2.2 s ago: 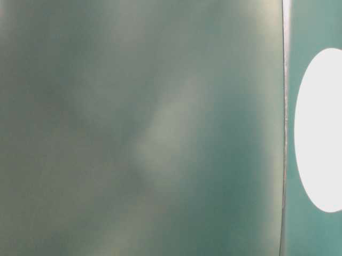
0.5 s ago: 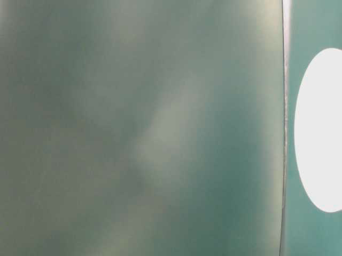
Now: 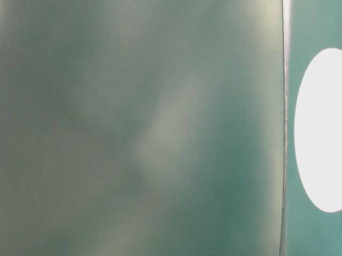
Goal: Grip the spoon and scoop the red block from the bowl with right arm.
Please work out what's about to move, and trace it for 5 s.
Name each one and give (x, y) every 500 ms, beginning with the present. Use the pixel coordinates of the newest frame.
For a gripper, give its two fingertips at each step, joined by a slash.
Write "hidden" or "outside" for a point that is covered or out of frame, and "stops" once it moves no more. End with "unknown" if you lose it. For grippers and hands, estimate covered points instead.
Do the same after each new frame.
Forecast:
red plastic spoon: hidden hidden hidden hidden (297, 13) (229, 27) (215, 37) (234, 43) (263, 60) (303, 65) (322, 70)
black robot gripper: outside outside outside outside outside outside outside (199, 12)/(206, 9) (226, 37)/(231, 33) (266, 46)/(270, 43) (291, 54)/(294, 52)

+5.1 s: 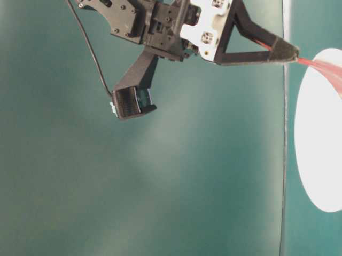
red plastic spoon: (326, 71) (335, 79) (331, 99) (327, 119) (322, 137) (315, 141) (306, 140) (288, 129) (272, 110) (260, 106) (219, 107)
small orange-red block: hidden hidden hidden hidden (341, 191) (337, 189) (325, 186) (298, 172) (274, 147) (260, 143) (218, 145)
black robot gripper: (297, 55)/(299, 53) (308, 61)/(309, 59) (303, 79)/(305, 77) (299, 98)/(301, 96) (294, 115)/(296, 113) (289, 120)/(291, 118) (281, 117)/(284, 114) (267, 102)/(270, 99) (253, 78)/(257, 76) (242, 73)/(247, 71) (200, 73)/(207, 70)

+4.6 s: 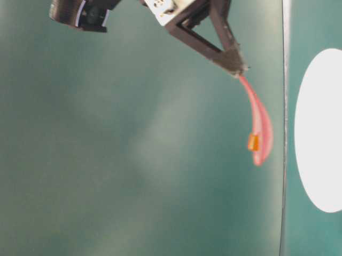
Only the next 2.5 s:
red plastic spoon: (257, 106) (207, 108) (203, 109) (200, 111) stops
small orange-red block: (257, 143) (206, 145) (201, 147) (198, 148) stops
black robot gripper: (239, 73)/(245, 70) (188, 73)/(195, 70) (183, 75)/(191, 72) (180, 76)/(188, 74) stops

